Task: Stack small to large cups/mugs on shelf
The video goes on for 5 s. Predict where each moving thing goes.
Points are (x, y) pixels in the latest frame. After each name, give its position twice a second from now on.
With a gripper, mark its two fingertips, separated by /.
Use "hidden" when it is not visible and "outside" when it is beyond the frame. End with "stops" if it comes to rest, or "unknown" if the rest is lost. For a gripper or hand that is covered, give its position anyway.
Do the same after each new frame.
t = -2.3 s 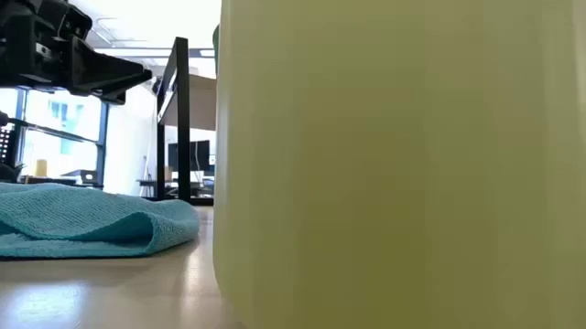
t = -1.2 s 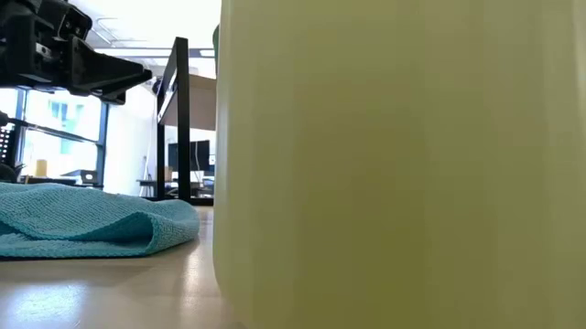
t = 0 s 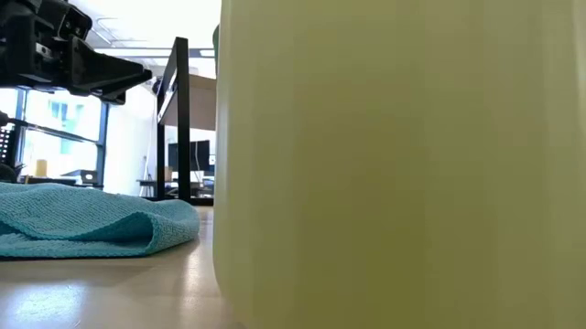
left gripper: (152, 74)/(144, 68) (152, 74)/(144, 68) (152, 74)/(144, 68) (152, 74)/(144, 68) (152, 74)/(144, 68) (152, 74)/(144, 68) (152, 71)/(144, 64) (150, 69)/(143, 55) (148, 66)/(142, 46) (148, 74)/(142, 53) (145, 64)/(141, 42)

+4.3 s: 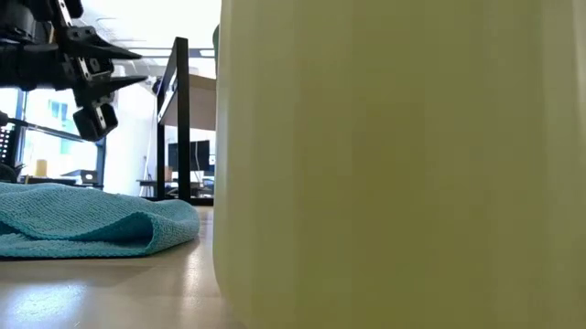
left gripper: (148, 77)/(142, 57) (146, 67)/(141, 46) (129, 52)/(126, 32) (99, 33)/(97, 16) outside outside outside outside outside outside (189, 37)/(179, 1)

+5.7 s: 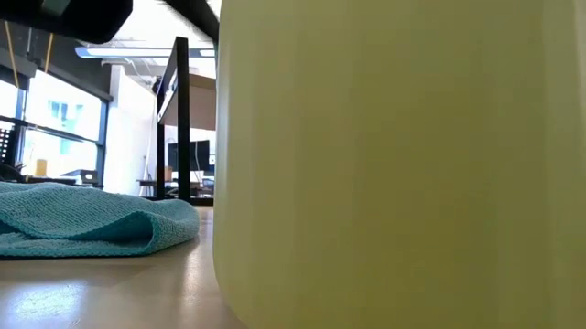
pale yellow cup: (403, 151) (388, 128) (330, 69) (277, 20) hidden hidden (306, 1) (309, 1) hidden hidden hidden
left gripper: (240, 60)/(252, 5) (222, 69)/(242, 14) outside outside outside outside outside outside outside outside outside

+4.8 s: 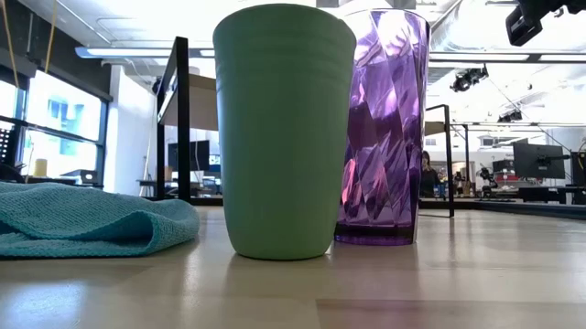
pale yellow cup: hidden (289, 0) (287, 0) (286, 0) hidden hidden hidden (247, 11) (239, 28) (236, 38) (227, 49)
left gripper: outside outside outside outside outside outside outside outside (213, 23)/(224, 16) (211, 31)/(223, 26) (203, 38)/(216, 35)

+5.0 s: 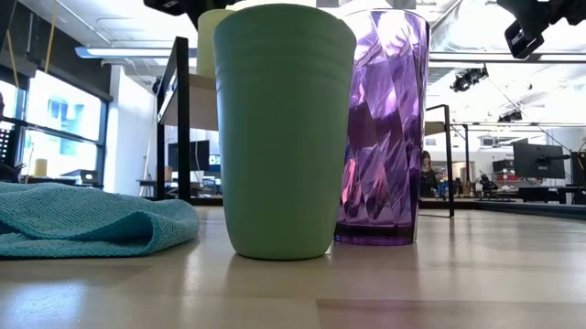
left gripper: (203, 38)/(216, 35) (205, 42)/(218, 38) (205, 41)/(218, 38) (207, 44)/(219, 40) (206, 45)/(219, 41) (206, 45)/(222, 41) (206, 45)/(227, 41) (207, 43)/(230, 37) (209, 28)/(228, 21) outside outside

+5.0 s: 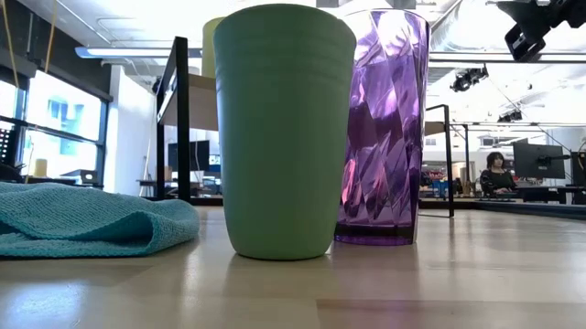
right gripper: (483, 0)/(495, 0) (485, 0)/(497, 0) (487, 0)/(499, 0) (489, 0)/(503, 0) outside (425, 16)/(438, 0) outside outside outside outside outside

